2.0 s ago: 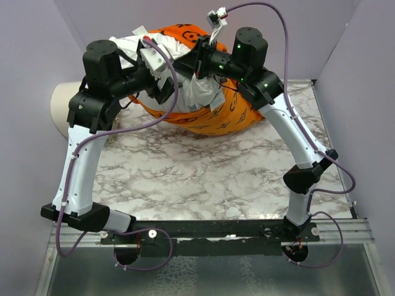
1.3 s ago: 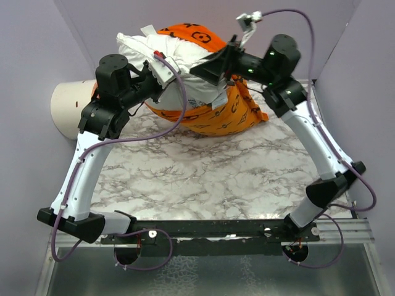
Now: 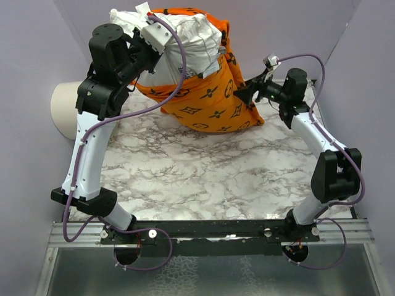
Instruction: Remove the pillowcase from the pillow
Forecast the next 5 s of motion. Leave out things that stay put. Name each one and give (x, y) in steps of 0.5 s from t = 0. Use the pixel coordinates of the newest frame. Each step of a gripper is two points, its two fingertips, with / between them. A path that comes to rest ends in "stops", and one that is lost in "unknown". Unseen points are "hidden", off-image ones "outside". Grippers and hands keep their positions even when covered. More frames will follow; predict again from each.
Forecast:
white pillow: (185, 68) (185, 68) (183, 68) (195, 72) (208, 77) (205, 76) (202, 75) (198, 74) (191, 73) (184, 72) (184, 68)
orange patterned pillowcase: (201, 86) (201, 87) (199, 87) (198, 94) (196, 101) (200, 103) (204, 105) (208, 107) (198, 112) (188, 115) (190, 110)
robot's left gripper: (161, 42)/(162, 43) (161, 45)/(162, 46) (159, 40)/(160, 41) (172, 11)/(173, 13) (232, 19)/(232, 21) outside outside outside outside outside outside
robot's right gripper: (233, 92)/(243, 83) (231, 65)/(238, 52) (225, 64)/(225, 63) (231, 92)/(232, 91) (231, 116)/(237, 114) (239, 116)/(254, 107) (237, 159)/(252, 155) (240, 151)/(257, 149) (252, 136)/(267, 135) (244, 147)/(251, 145) (243, 150)/(248, 149)

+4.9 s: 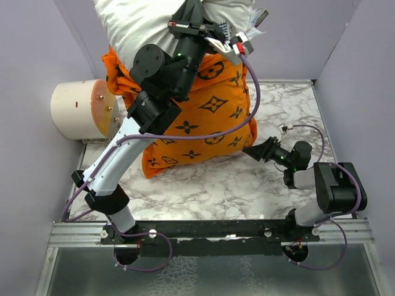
white pillow: (184, 69) (186, 63) (184, 65) (183, 65) (183, 67) (191, 60) (183, 67) (174, 78) (164, 86) stops
orange patterned pillowcase: (188, 111) (196, 104) (193, 109) (191, 108) (188, 99) (198, 85) (194, 89) (187, 107) (183, 117) stops
robot's left gripper: outside outside outside outside outside outside outside outside (166, 1)/(166, 2) stops
robot's right gripper: (243, 149)/(248, 148) (250, 132)/(261, 131) (253, 134)/(267, 133) (248, 137)/(252, 135) (251, 141)/(251, 141) (259, 148)/(259, 148) (263, 141)/(263, 142) (275, 139)/(283, 147) (217, 153)/(232, 151) (180, 197)/(198, 186) (184, 186)/(192, 182)

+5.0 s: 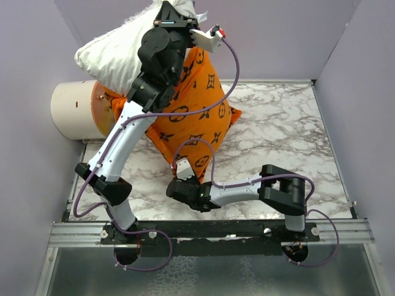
white pillow: (164, 87) (165, 81) (160, 79) (176, 123) (178, 123) (184, 126) (202, 122) (216, 116) (216, 116) (214, 114) (209, 108)
orange patterned pillowcase: (183, 116) (184, 107) (186, 95) (196, 128) (198, 126) (204, 127) (220, 124) (232, 120) (232, 120) (230, 118) (226, 114)
robot's left gripper: (167, 2)/(168, 3) outside outside outside (91, 65)/(110, 83) (119, 117)/(132, 127) (165, 106)/(167, 108) (126, 67)/(147, 71) (146, 85)/(161, 79) (160, 81)/(167, 71) (167, 66)/(167, 66)
robot's right gripper: (184, 185)/(192, 182) (217, 180)/(218, 180) (233, 169)/(234, 170) (252, 174)/(252, 174) (262, 166)/(262, 167) (270, 170)/(271, 171) (276, 169)/(278, 172) (276, 170)/(278, 171) (274, 171)/(274, 172) (272, 171)/(273, 172) (268, 169)/(269, 170)

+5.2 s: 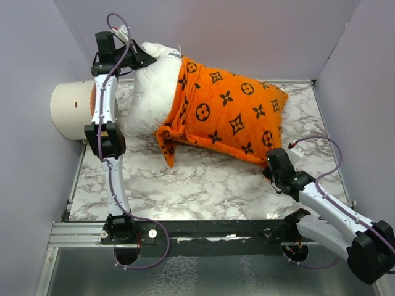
white pillow: (207, 106) (168, 94) (164, 96) (166, 95) (168, 93) (171, 91) (171, 91) (173, 92) (174, 92) (164, 93) (159, 93)
orange patterned pillowcase: (225, 112) (194, 108) (185, 110) (188, 110) (191, 109) (193, 106) (193, 106) (199, 109) (202, 109) (193, 108) (186, 107)
robot's left gripper: (155, 60)/(155, 60) (107, 32)/(108, 31) (94, 35)/(96, 35) (94, 34)/(95, 34) (132, 16)/(134, 16) (132, 20)/(133, 20) (131, 20)/(133, 21) (133, 19)/(134, 20) (133, 20)/(135, 20) (114, 32)/(116, 32) (104, 32)/(106, 32)
robot's right gripper: (267, 168)/(268, 168) (259, 165)/(260, 166) (263, 162)/(264, 163) (267, 163)/(271, 169) (229, 142)/(244, 137) (177, 144)/(191, 129) (184, 133)/(187, 130) (201, 145)/(202, 144) (209, 154)/(210, 153) (232, 148)/(234, 148) (230, 161)/(250, 163)

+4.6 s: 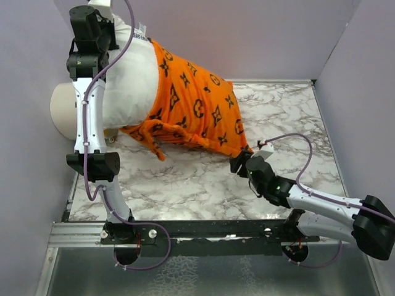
white pillow: (162, 94) (158, 93) (158, 92) (159, 93) (162, 95) (165, 99) (196, 103) (196, 105) (189, 92) (181, 77) (180, 76)
orange patterned pillowcase: (190, 107) (185, 106) (184, 106) (187, 106) (190, 108) (194, 112) (225, 121) (224, 128) (208, 121) (190, 111) (186, 111)
robot's left gripper: (109, 31)/(110, 32) (105, 31)/(106, 32) (105, 29)/(106, 30) (105, 27)/(106, 27) (109, 33)/(110, 33) (117, 40)/(119, 40) (174, 35)/(176, 36) (175, 30)/(176, 31) (200, 6)/(201, 8) outside (211, 36)/(212, 38)
robot's right gripper: (231, 158)/(242, 161) (231, 159)/(251, 162) (225, 155)/(244, 151) (246, 153)/(247, 153) (282, 146)/(282, 147) (261, 145)/(267, 150) (250, 103)/(263, 105) (235, 86)/(244, 85) (203, 130)/(212, 120) (201, 110)/(215, 102) (236, 114)/(247, 104)

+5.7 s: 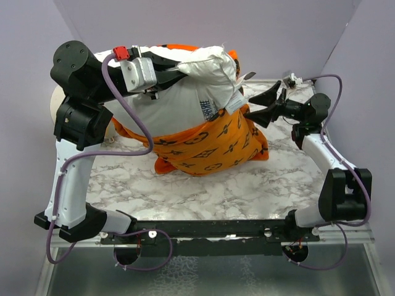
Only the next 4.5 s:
white pillow: (185, 109) (185, 106) (188, 104) (186, 94) (194, 86) (171, 75) (122, 54) (153, 60) (166, 72) (162, 85)
orange patterned pillowcase: (199, 133) (199, 131) (199, 129) (201, 123) (207, 116) (189, 101) (146, 76) (170, 88) (187, 104) (181, 117)
robot's left gripper: (194, 65)/(195, 67) (191, 59)/(192, 61) (185, 43)/(186, 45) (189, 18)/(190, 20) outside outside outside outside outside outside
robot's right gripper: (246, 114)/(249, 100) (239, 110)/(239, 101) (237, 105)/(237, 105) (246, 105)/(247, 105) (254, 114)/(254, 114) (259, 119)/(262, 121) (253, 138)/(262, 144) (249, 131)/(260, 135) (246, 127)/(259, 123) (244, 128)/(254, 121)

